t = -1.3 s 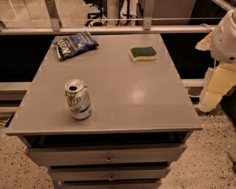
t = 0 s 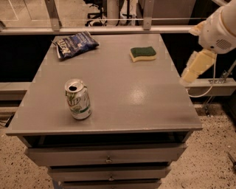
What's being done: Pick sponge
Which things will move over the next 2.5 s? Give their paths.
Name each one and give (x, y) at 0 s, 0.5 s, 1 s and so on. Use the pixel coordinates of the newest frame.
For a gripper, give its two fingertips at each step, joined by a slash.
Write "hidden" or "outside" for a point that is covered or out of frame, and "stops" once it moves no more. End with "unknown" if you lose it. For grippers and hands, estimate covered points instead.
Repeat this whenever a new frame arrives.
robot gripper with yellow fingers: (184, 83)/(190, 31) (170, 71)/(181, 28) (157, 58)/(173, 25) (152, 59)/(170, 29) (148, 59)/(167, 34) (145, 60)/(162, 36)

